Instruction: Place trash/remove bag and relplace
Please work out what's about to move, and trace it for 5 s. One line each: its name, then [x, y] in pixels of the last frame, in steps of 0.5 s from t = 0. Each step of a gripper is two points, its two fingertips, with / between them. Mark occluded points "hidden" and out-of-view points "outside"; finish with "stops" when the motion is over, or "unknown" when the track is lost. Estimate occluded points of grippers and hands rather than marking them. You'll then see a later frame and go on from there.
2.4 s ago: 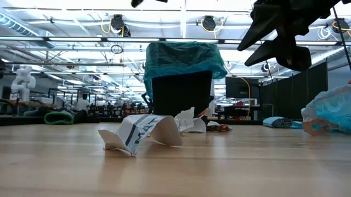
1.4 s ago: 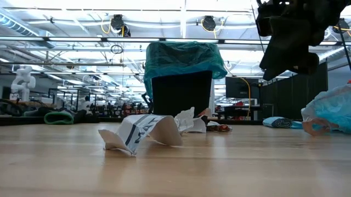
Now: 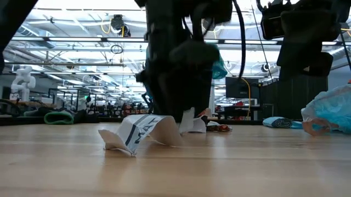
crumpled white paper: [180, 121] [177, 98] [173, 66] [168, 27] [170, 21] [175, 34] hidden hidden hidden hidden hidden
robot's left gripper: [170, 120]/[178, 121] [167, 138]/[168, 138] [167, 19]/[167, 19] outside [177, 22]/[177, 22] [179, 35]/[180, 34] [175, 40]/[178, 35] [160, 14]/[163, 7] [128, 21]/[133, 13] [96, 46]/[102, 34] [70, 58]/[71, 47]
robot's right gripper: [279, 66]/[281, 80] [277, 66]/[281, 79] [278, 66]/[280, 79] [277, 66]/[280, 79] [256, 67]/[265, 79] [251, 67]/[261, 79] [251, 67]/[261, 79] [241, 59]/[250, 71] [231, 11]/[232, 31] outside [165, 18]/[169, 34]

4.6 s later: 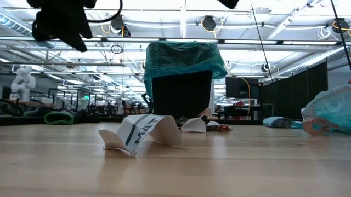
printed cardboard scrap: [141, 134] [141, 134] [141, 134] [141, 134] [142, 124] [146, 76] [152, 35] [170, 24] hidden hidden hidden
robot's left gripper: [88, 51]/[93, 39] [67, 60]/[66, 49] [41, 66]/[35, 56] [41, 60]/[34, 50] [40, 61]/[32, 50] [40, 61]/[32, 50] [40, 61]/[32, 50] [43, 60]/[28, 52] [45, 57]/[31, 48] [49, 48]/[40, 34] [50, 53]/[41, 41]
robot's right gripper: outside [155, 33]/[163, 49] [113, 93]/[138, 109] [121, 107]/[159, 123] [128, 118]/[157, 129] [145, 123]/[145, 123] [151, 18]/[151, 18] [176, 15]/[176, 15] [178, 26]/[180, 27] [181, 27]/[189, 33] [223, 19]/[232, 26]

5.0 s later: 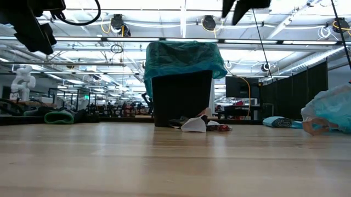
white and pink paper scrap: [196, 121] [196, 121] [196, 121] [196, 121] [182, 118] [194, 71] [224, 11] [194, 16] hidden hidden hidden
robot's left gripper: [50, 53]/[41, 41] [51, 53]/[41, 41] [52, 52]/[42, 39] [72, 53]/[68, 44] [84, 56]/[83, 49] [88, 54]/[88, 48] [105, 45]/[106, 38] [109, 45]/[111, 39] [112, 38]/[115, 31] stops
robot's right gripper: [223, 19]/[232, 26] [224, 15]/[239, 27] [206, 77]/[223, 89] [195, 97]/[209, 110] [182, 114]/[183, 115] [201, 51]/[201, 51] [233, 5]/[233, 5] [202, 11]/[202, 11] [187, 30]/[189, 33] [211, 9]/[215, 16] [257, 42]/[260, 50]

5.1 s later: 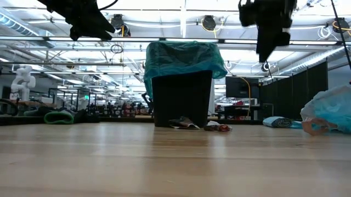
red snack wrapper: [218, 127] [218, 127] [215, 127] [234, 113] [235, 37] [205, 29] [183, 37] hidden hidden hidden hidden
robot's left gripper: [112, 39]/[115, 32] [113, 37]/[115, 29] [113, 36]/[114, 28] [113, 36]/[114, 28] [113, 36]/[114, 29] [113, 36]/[114, 28] [113, 36]/[114, 28] [113, 36]/[114, 28] [113, 36]/[114, 30] [99, 56]/[99, 52] [95, 59]/[94, 56]
robot's right gripper: [258, 53]/[262, 61] [233, 94]/[239, 101] [212, 131]/[219, 128] [227, 125]/[228, 125] [243, 34]/[243, 34] [194, 19]/[195, 19] [174, 30]/[181, 35] [196, 13]/[204, 23] [217, 12]/[230, 27] [210, 83]/[227, 96] [190, 133]/[208, 135]

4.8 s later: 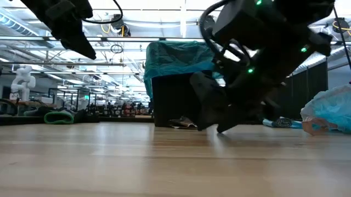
black and white wrapper: [184, 123] hidden hidden [160, 123] [159, 123] [159, 123] [159, 123] [151, 122] hidden hidden hidden
robot's right gripper: [199, 130]/[217, 133] [176, 135]/[193, 135] [179, 131]/[182, 131] [169, 73]/[169, 73] [176, 59]/[176, 59] [163, 106]/[173, 105] [152, 116]/[164, 109] [146, 131]/[157, 129] [123, 100]/[123, 100] [123, 16]/[123, 16] outside

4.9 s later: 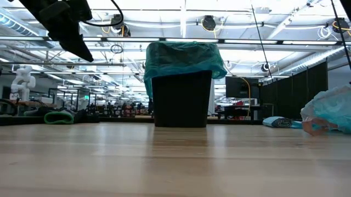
black trash bin: [182, 86] [182, 86] [182, 86] [182, 86] [182, 86] [182, 86] [182, 86] [182, 86] [182, 86] [179, 86] [174, 85]
blue bin liner: [183, 61] [183, 61] [183, 61] [183, 61] [183, 61] [183, 61] [183, 61] [183, 61] [183, 60] [180, 55] [174, 49]
robot's left gripper: [93, 62]/[92, 58] [93, 61]/[93, 58] [102, 54]/[102, 50] [111, 54]/[114, 49] [130, 58]/[134, 52] [135, 46]/[140, 40] [136, 45]/[140, 38] [136, 45]/[140, 38] [135, 49]/[139, 42] [130, 54]/[136, 50] [129, 54]/[134, 52]
robot's right gripper: outside [176, 26]/[176, 26] [183, 38]/[189, 41] [194, 40]/[199, 43] [226, 17]/[230, 23] [238, 58]/[246, 68] [234, 70]/[239, 82] [227, 76]/[230, 87] [221, 86]/[224, 97] [206, 61]/[206, 61] [205, 29]/[205, 29]

